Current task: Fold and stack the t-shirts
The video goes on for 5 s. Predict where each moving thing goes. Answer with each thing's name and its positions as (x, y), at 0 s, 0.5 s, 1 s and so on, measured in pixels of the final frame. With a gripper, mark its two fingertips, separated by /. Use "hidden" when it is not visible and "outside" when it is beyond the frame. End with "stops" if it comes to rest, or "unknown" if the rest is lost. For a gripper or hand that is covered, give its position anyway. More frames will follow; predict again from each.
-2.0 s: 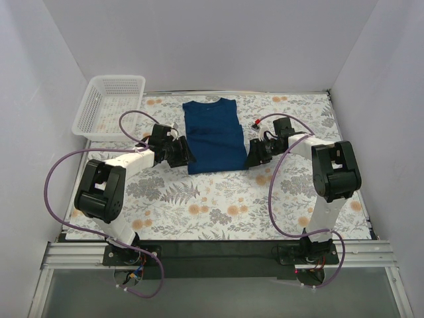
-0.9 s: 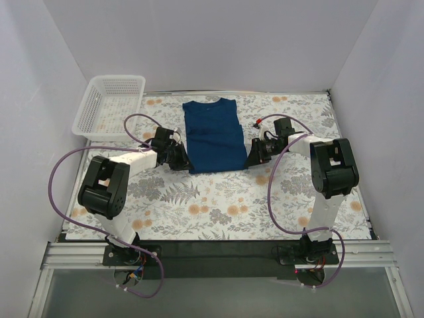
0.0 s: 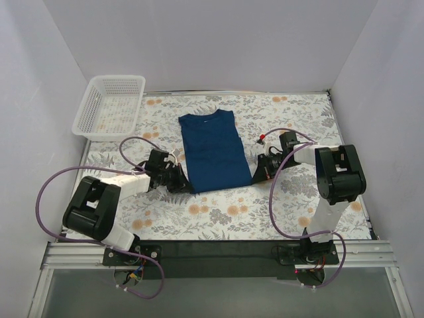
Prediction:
robot's left gripper: (193, 190)/(195, 190) (190, 191)/(197, 188) (194, 185)/(199, 182) (195, 187)/(197, 186) (190, 194)/(194, 191) (184, 177)/(196, 178) (199, 190)/(204, 207) (199, 192)/(203, 206) (198, 193)/(202, 205) (198, 195)/(201, 204) (200, 192)/(203, 200)
robot's right gripper: (251, 182)/(251, 182) (250, 179)/(252, 178) (249, 178)/(251, 178) (250, 178)/(250, 178) (251, 180)/(252, 180) (259, 180)/(259, 167) (255, 191)/(248, 176) (252, 191)/(246, 178) (250, 189)/(245, 178) (251, 191)/(247, 181) (249, 187)/(247, 181)

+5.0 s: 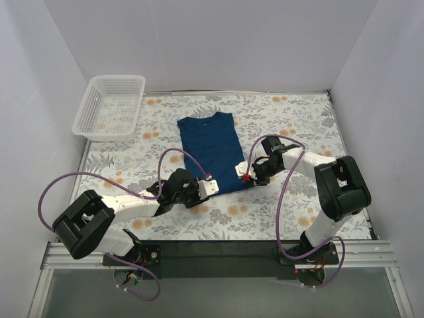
navy blue t-shirt: (215, 156) (214, 156) (212, 162) (213, 162) (212, 159) (212, 154) (211, 149) (211, 143) (211, 139) stops
robot's left gripper: (200, 191)/(203, 200) (201, 191)/(202, 195) (199, 198)/(199, 200) (202, 202)/(203, 204) (195, 173)/(196, 175) (191, 155)/(192, 157) (189, 137)/(190, 139) (185, 126)/(187, 128) (187, 127)/(188, 129) (184, 125)/(186, 127) (182, 125)/(183, 126)
robot's right gripper: (249, 187)/(247, 181) (248, 186)/(247, 182) (248, 188)/(247, 187) (247, 185)/(246, 184) (238, 159)/(238, 158) (233, 141)/(233, 140) (227, 125)/(227, 125) (227, 119)/(228, 118) (228, 116)/(228, 116) (226, 114)/(227, 114) (224, 114)/(225, 113)

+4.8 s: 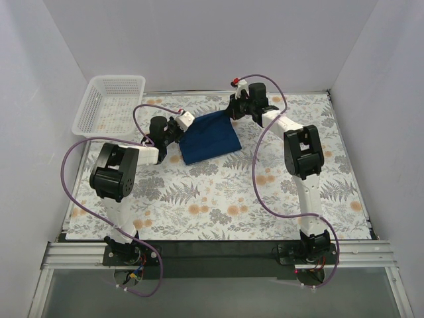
robot's left gripper: (182, 124)/(184, 126) (171, 118)/(183, 127) (178, 112)/(192, 116) (193, 141)/(202, 140) (194, 150)/(202, 149) (191, 149)/(201, 148) (188, 126)/(199, 125) (192, 133)/(201, 130) (179, 130)/(188, 125) (171, 111)/(183, 108) (153, 122)/(168, 123)
robot's right gripper: (225, 113)/(225, 112) (222, 112)/(232, 108) (220, 118)/(222, 116) (214, 119)/(216, 119) (215, 117)/(217, 117) (220, 108)/(223, 109) (228, 120)/(230, 119) (220, 138)/(221, 138) (224, 140)/(226, 141) (229, 126)/(234, 124) (228, 132)/(237, 130)

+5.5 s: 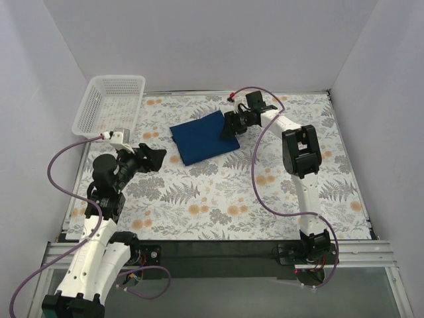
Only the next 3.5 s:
navy blue t-shirt: (206, 138) (218, 137) (278, 128) (296, 124) stops
robot's left gripper: (149, 148)/(165, 149) (150, 154)/(166, 155) (155, 159)/(170, 161) (158, 161)/(172, 162) (157, 160)/(171, 162) (152, 162)/(171, 161) (141, 160)/(163, 157) (140, 160)/(162, 157)
robot's right gripper: (221, 138)/(228, 135) (240, 138)/(241, 138) (302, 134)/(303, 134) (317, 126)/(325, 125) (320, 114)/(332, 109) (293, 148)/(310, 138) (316, 156)/(345, 156) (320, 157)/(348, 161)

